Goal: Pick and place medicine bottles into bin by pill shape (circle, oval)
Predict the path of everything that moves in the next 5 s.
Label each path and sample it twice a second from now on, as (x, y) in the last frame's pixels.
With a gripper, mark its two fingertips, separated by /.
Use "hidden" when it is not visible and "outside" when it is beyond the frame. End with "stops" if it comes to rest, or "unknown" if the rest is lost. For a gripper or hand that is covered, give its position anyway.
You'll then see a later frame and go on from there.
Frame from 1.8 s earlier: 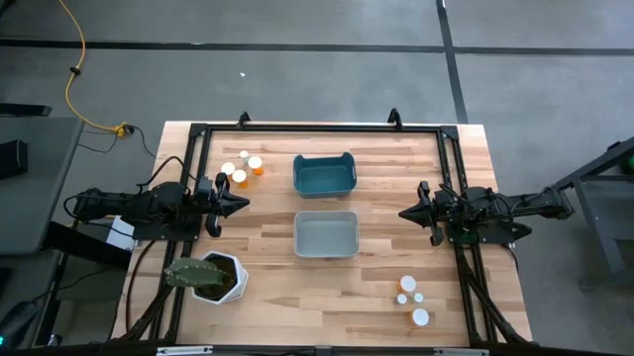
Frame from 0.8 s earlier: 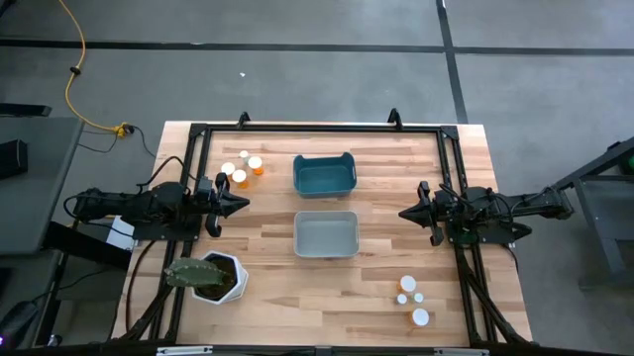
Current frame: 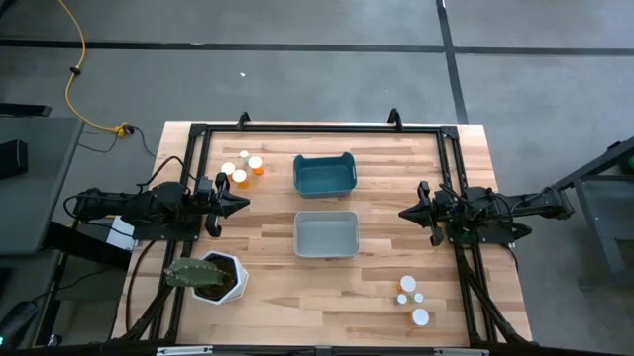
orange pill bottle with white cap: (241, 179) (241, 179) hidden hidden hidden (241, 179) (241, 179) (241, 179) (245, 178) (267, 175) (289, 172)
robot's left gripper: (249, 203)/(249, 203) (249, 200)/(249, 200) (249, 153)/(253, 158) (244, 163)/(253, 175) (242, 167)/(247, 180) (242, 169)/(242, 184) (240, 168)/(239, 183) (238, 170)/(238, 184) (238, 171)/(238, 181) (246, 167)/(246, 178) (275, 158)/(275, 171)

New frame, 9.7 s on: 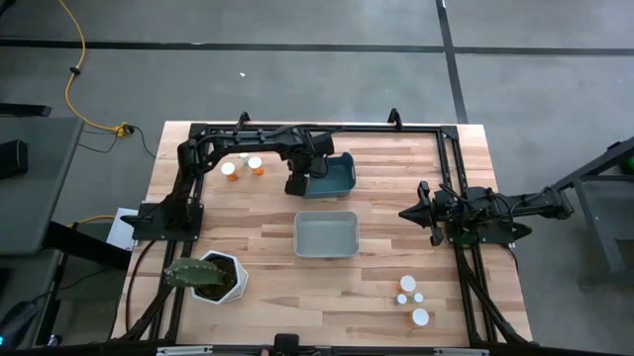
robot's left gripper: (301, 169)/(299, 180) (299, 162)/(297, 179) (301, 151)/(300, 170) (308, 137)/(310, 158) (285, 144)/(289, 164) stops
robot's right gripper: (399, 214)/(399, 214) (399, 214)/(399, 214) (399, 214)/(399, 214) (399, 214)/(399, 214) (399, 214)/(399, 214) (399, 215)/(399, 214) (399, 214)/(399, 214) (399, 197)/(399, 197) (403, 191)/(403, 191) (385, 211)/(383, 196) (369, 212)/(370, 195)

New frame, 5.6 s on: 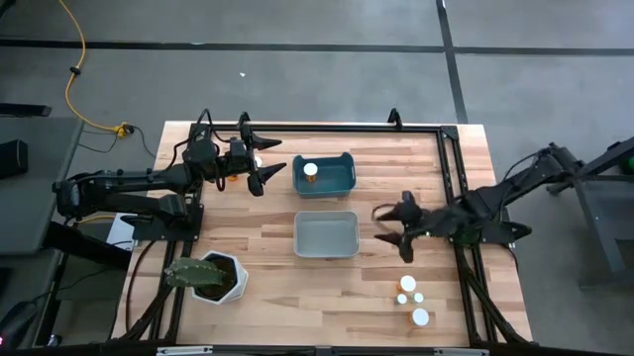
small pink bottle with white cap: (401, 299) hidden hidden hidden hidden hidden hidden hidden hidden hidden (349, 235)
robot's right gripper: (376, 238)/(377, 222) (385, 294)/(388, 277) (399, 313)/(401, 295) (400, 311)/(401, 294) (400, 310)/(401, 293) (401, 311)/(402, 294) (405, 309)/(407, 292) (400, 310)/(401, 293) (401, 305)/(402, 296) (380, 293)/(380, 286) (356, 245)/(356, 238)

